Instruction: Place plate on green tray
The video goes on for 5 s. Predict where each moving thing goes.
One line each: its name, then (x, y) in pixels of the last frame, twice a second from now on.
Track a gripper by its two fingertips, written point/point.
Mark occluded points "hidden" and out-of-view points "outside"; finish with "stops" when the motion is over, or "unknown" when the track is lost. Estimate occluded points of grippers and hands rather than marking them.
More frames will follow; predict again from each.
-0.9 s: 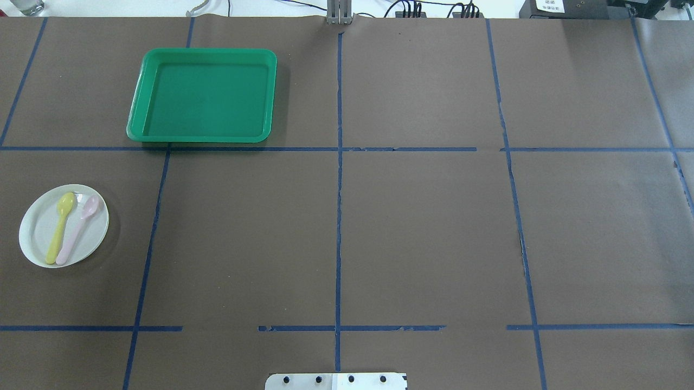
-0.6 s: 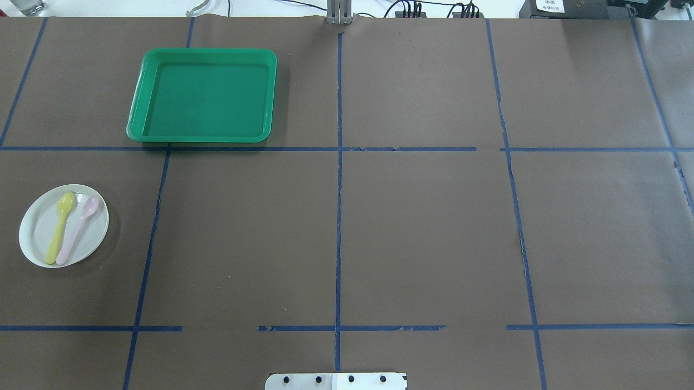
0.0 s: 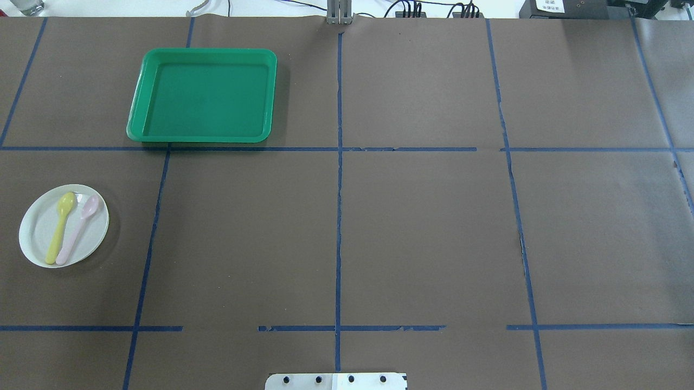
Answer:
white plate: (64, 225) (64, 225) (64, 225) (64, 225) (64, 225) (64, 225) (70, 220) (97, 196) (147, 126) (183, 74) (202, 79)
yellow spoon: (61, 225) (61, 225) (61, 225) (61, 225) (61, 225) (61, 225) (67, 220) (93, 196) (146, 126) (183, 76) (202, 80)
pink spoon: (78, 229) (78, 229) (78, 229) (78, 229) (78, 229) (78, 229) (86, 222) (115, 194) (163, 122) (197, 69) (214, 74)
robot's left gripper: outside outside outside outside/(23, 201) outside/(32, 211) (7, 223)/(37, 220) (24, 222)/(30, 222) (52, 201)/(53, 201) (114, 134)/(115, 134) (147, 90)/(147, 89) (171, 100)/(172, 99)

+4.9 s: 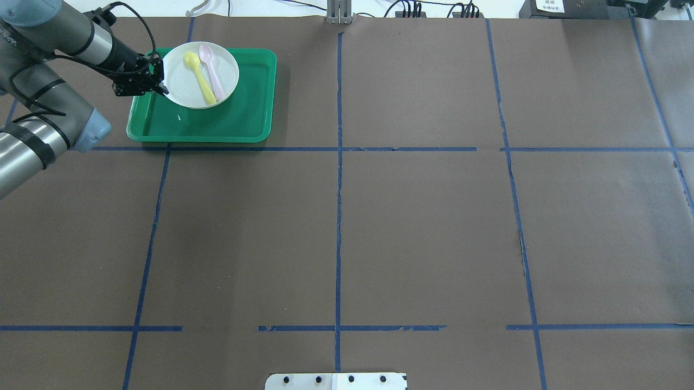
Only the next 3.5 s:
white plate: (200, 75) (207, 91) stops
yellow spoon: (200, 76) (208, 91) (209, 94) stops
pink spoon: (211, 69) (219, 85) stops
robot's left gripper: (165, 94)/(165, 93) (171, 105)/(173, 103) (146, 110)/(164, 97) (69, 99)/(92, 89) outside outside outside outside

